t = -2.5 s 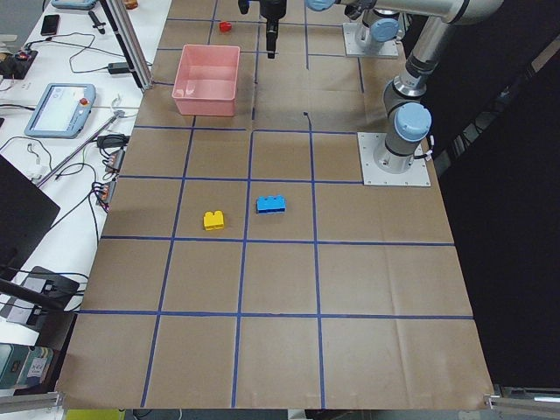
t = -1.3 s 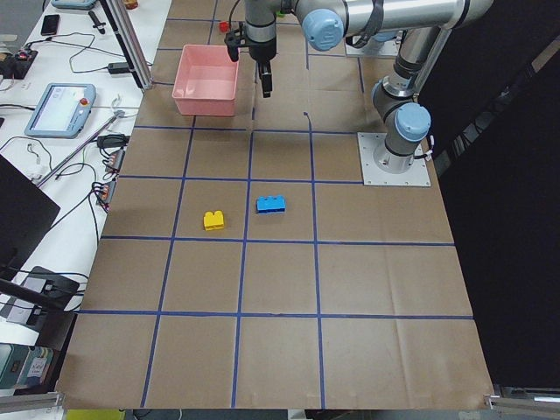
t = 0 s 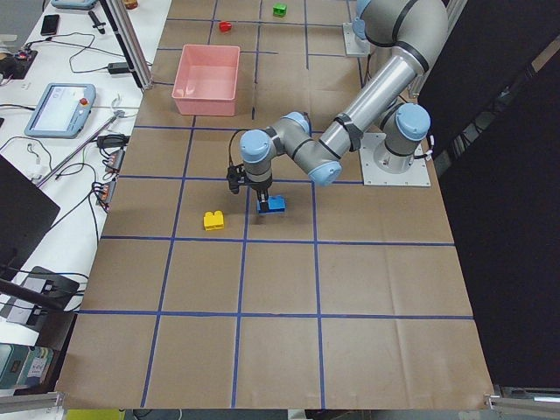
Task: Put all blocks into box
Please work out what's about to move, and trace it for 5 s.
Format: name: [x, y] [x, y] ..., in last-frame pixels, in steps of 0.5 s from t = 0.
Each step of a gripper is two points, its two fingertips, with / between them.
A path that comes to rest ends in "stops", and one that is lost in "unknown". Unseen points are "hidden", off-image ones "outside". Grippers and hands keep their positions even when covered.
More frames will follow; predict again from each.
blue block: [271, 205] [272, 206] [272, 208] [264, 198] [236, 144] [221, 118] [205, 91] hidden hidden hidden [207, 94]
robot's left gripper: [265, 208]/[262, 186] [270, 218]/[267, 197] [269, 216]/[268, 202] [260, 203]/[260, 189] [223, 138]/[229, 126] [195, 89]/[205, 81] [192, 84]/[203, 77] [191, 87]/[208, 77] [189, 107]/[204, 94] [201, 163]/[211, 145] [204, 209]/[208, 188]
robot's right gripper: outside outside outside [275, 4]/outside [278, 11]/[284, 2] [280, 15]/[285, 5] [281, 15]/[286, 6] [281, 15]/[285, 8] [278, 10]/[282, 4] outside outside

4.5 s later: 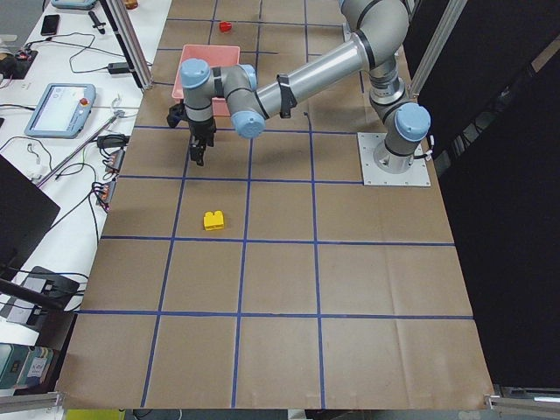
yellow block: [213, 220] [213, 220] [213, 220] [213, 220] [207, 171] [200, 122] [203, 90] [225, 94] stops
green block: hidden hidden hidden [211, 37] [212, 51] [213, 64] [213, 73] stops
robot's left gripper: [201, 163]/[211, 145] [204, 209]/[208, 188] [208, 232]/[209, 211] [208, 229]/[210, 215] [200, 189]/[204, 175] [186, 121]/[193, 110] [194, 88]/[201, 78] [200, 89]/[211, 77] [210, 80]/[221, 67] [235, 68]/[244, 54] [253, 64]/[259, 47]
robot's right gripper: outside outside [226, 9]/[226, 1] [216, 47]/[215, 39] [218, 68]/[217, 59] [215, 49]/[214, 37] [212, 13]/[214, 2] [216, 14]/[215, 4] [223, 25]/[220, 16] [231, 35]/[227, 26] [230, 33]/[229, 29]

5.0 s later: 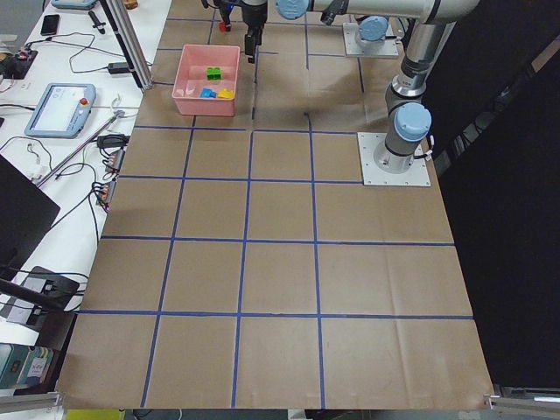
red block: [225, 26] hidden hidden hidden [206, 39] [208, 39] [210, 39] [212, 39] [212, 49] [213, 60] [213, 64]
robot's left gripper: [253, 64]/[259, 47] [266, 64]/[271, 46] [277, 68]/[280, 50] stops
robot's right gripper: [230, 33]/[229, 29] [227, 27]/[225, 23] [215, 6]/[215, 2] [207, 14]/[208, 10] [210, 48]/[212, 43] [215, 61]/[217, 56] [212, 55]/[216, 42] stops

